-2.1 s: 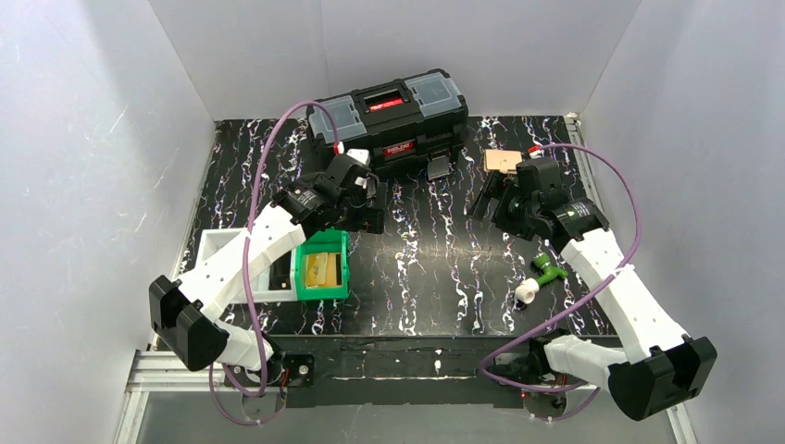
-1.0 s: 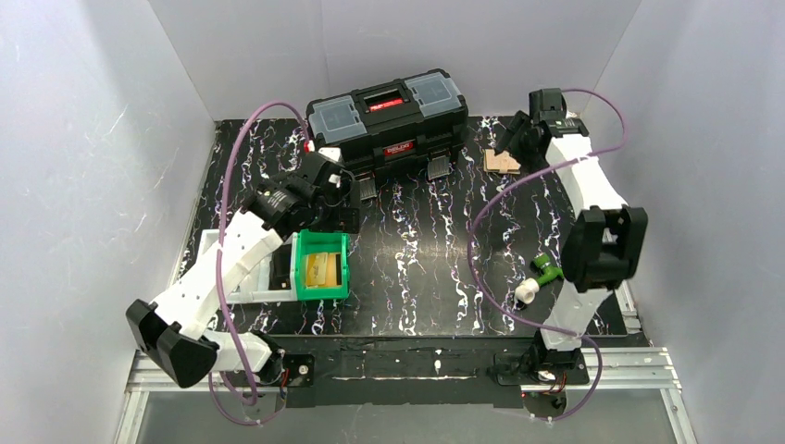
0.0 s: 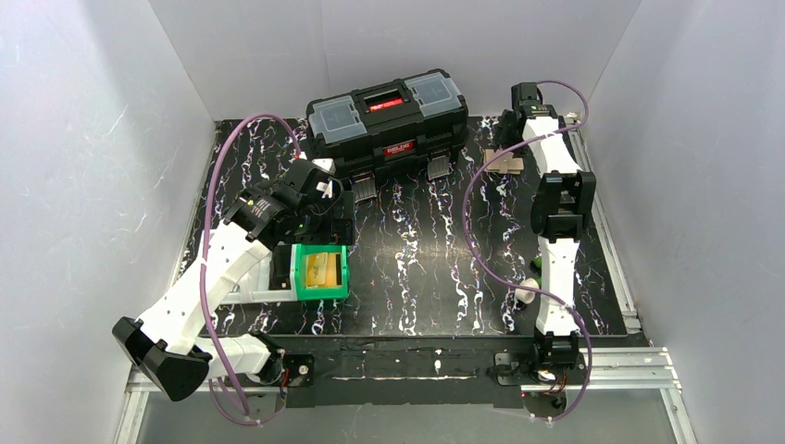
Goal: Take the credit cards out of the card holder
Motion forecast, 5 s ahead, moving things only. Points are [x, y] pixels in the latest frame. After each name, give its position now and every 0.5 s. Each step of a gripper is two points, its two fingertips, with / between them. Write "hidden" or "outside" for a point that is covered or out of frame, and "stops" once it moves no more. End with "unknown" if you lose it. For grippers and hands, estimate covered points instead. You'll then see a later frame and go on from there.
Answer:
tan card holder: [503, 161] [503, 161] [500, 162] [489, 168] [481, 174] [476, 181] [476, 182] [476, 182] [474, 190] [464, 225] [459, 248]
left gripper: [352, 238]/[353, 206] [355, 237]/[357, 205] [358, 235]/[359, 202] [360, 235]/[361, 202] [361, 236]/[362, 203] [361, 238]/[362, 205] [362, 240]/[363, 207] [360, 237]/[362, 204] [360, 234]/[361, 202] [363, 238]/[363, 208] [370, 247]/[368, 223]
right gripper: [499, 147]/[514, 153] [502, 149]/[516, 156] [502, 154]/[513, 162] [490, 161]/[500, 168] [478, 173]/[489, 178] [469, 188]/[482, 193] [476, 184]/[487, 188] [488, 149]/[500, 156] [483, 165]/[493, 172] [472, 197]/[483, 204] [456, 221]/[469, 226]

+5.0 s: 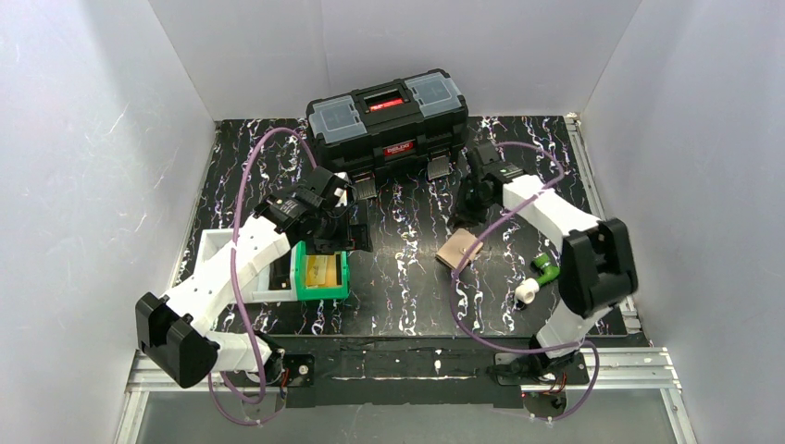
tan card holder: [459, 250] [459, 252] [459, 254] [455, 254] [446, 255] [423, 262] [406, 269] stops
left gripper: [370, 248]/[368, 224] [376, 247]/[372, 222] [378, 245]/[374, 221] [378, 246]/[374, 222] [378, 248]/[374, 224] [367, 259]/[381, 246] [369, 271]/[392, 267] [391, 276]/[402, 271] stops
right gripper: [455, 223]/[467, 228] [459, 235]/[470, 237] [456, 243]/[467, 244] [454, 245]/[464, 246] [446, 248]/[455, 249] [425, 257]/[433, 257] [410, 265]/[416, 264] stops

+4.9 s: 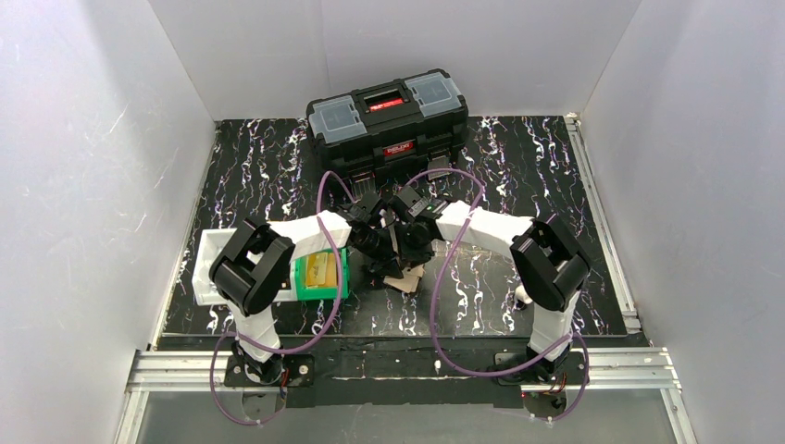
tan card holder: [405, 270] [405, 270] [405, 270] [402, 269] [400, 269] [398, 268] [401, 268] [412, 269] [420, 271] stops
left gripper: [392, 277]/[401, 275] [391, 277]/[400, 275] [390, 277]/[400, 275] [385, 277]/[394, 274] [380, 276]/[387, 273] [375, 274]/[381, 270] [374, 262]/[380, 260] [381, 262]/[387, 260] [388, 260]/[395, 258] [388, 263]/[395, 259] [376, 268]/[383, 264]
right gripper: [405, 265]/[412, 264] [405, 267]/[412, 266] [404, 266]/[411, 265] [408, 264]/[414, 263] [412, 262]/[418, 262] [415, 258]/[420, 258] [415, 247]/[421, 247] [450, 263]/[456, 263] [458, 264]/[466, 263] [452, 252]/[464, 253] [417, 257]/[438, 257]

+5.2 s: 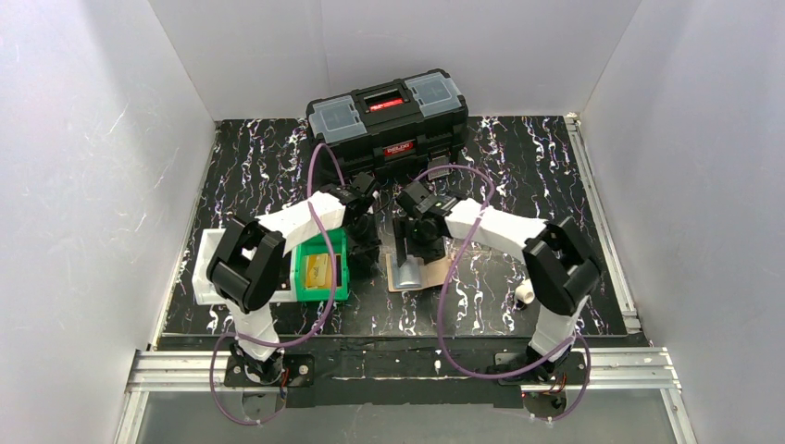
left gripper: [369, 270]/[377, 266] [357, 274]/[364, 270] [354, 266]/[362, 263] [370, 263]/[378, 261] [385, 268]/[392, 267] [386, 268]/[394, 267] [390, 268]/[397, 266] [398, 270]/[405, 269] [405, 271]/[413, 269] stops
right gripper: [400, 262]/[424, 261] [396, 266]/[417, 264] [404, 266]/[416, 265] [407, 268]/[414, 268] [407, 270]/[413, 270] [412, 269]/[419, 269] [424, 269]/[431, 269] [431, 276]/[439, 275] [427, 272]/[436, 273] [424, 276]/[432, 276] [424, 280]/[432, 280]

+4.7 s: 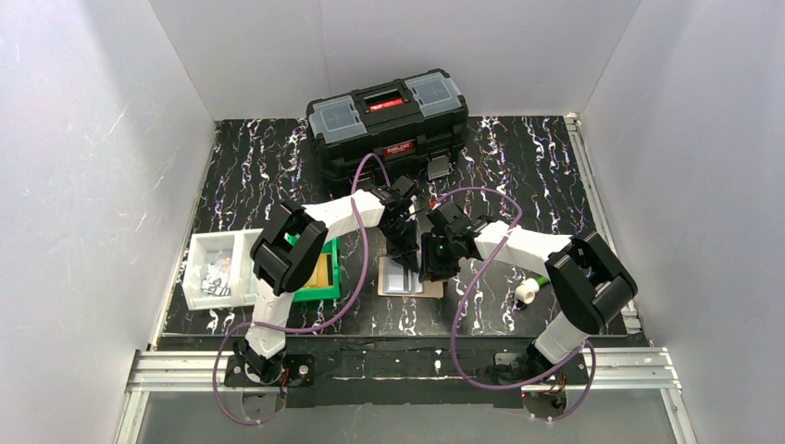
left gripper: [410, 271]/[417, 269] [405, 264]/[412, 262] [402, 267]/[410, 265] [403, 268]/[410, 267] [409, 266]/[416, 265] [417, 269]/[424, 267] [424, 272]/[431, 271] [415, 270]/[422, 269] [400, 268]/[406, 266] [384, 265]/[391, 264] [390, 273]/[396, 271]
right gripper: [422, 280]/[430, 280] [425, 281]/[433, 280] [426, 281]/[433, 280] [426, 280]/[433, 279] [427, 277]/[434, 277] [433, 262]/[441, 263] [440, 274]/[448, 275] [432, 276]/[440, 277] [422, 276]/[429, 277] [411, 276]/[419, 277] [407, 276]/[415, 276]

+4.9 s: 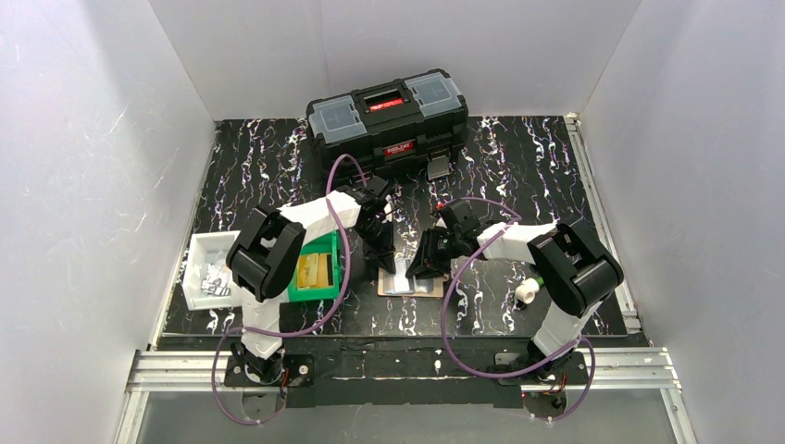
white card with black stripe: [402, 276] [404, 276] [406, 276] [409, 274] [414, 273] [420, 272] [424, 269] [423, 248] [418, 226] [415, 219] [411, 219]
left gripper: [389, 272]/[395, 271] [391, 274]/[397, 272] [391, 274]/[397, 272] [391, 273]/[397, 272] [391, 273]/[397, 271] [390, 272]/[397, 271] [389, 267]/[397, 265] [382, 236]/[401, 228] [395, 217]/[416, 206] [402, 217]/[419, 207] [404, 217]/[412, 210]
right gripper: [407, 276]/[415, 276] [409, 274]/[415, 276] [412, 271]/[416, 275] [414, 268]/[418, 272] [422, 267]/[425, 271] [429, 265]/[432, 270] [435, 261]/[438, 266] [434, 241]/[436, 246] [427, 219]/[429, 224] [424, 212]/[426, 217] [424, 205]/[429, 223]

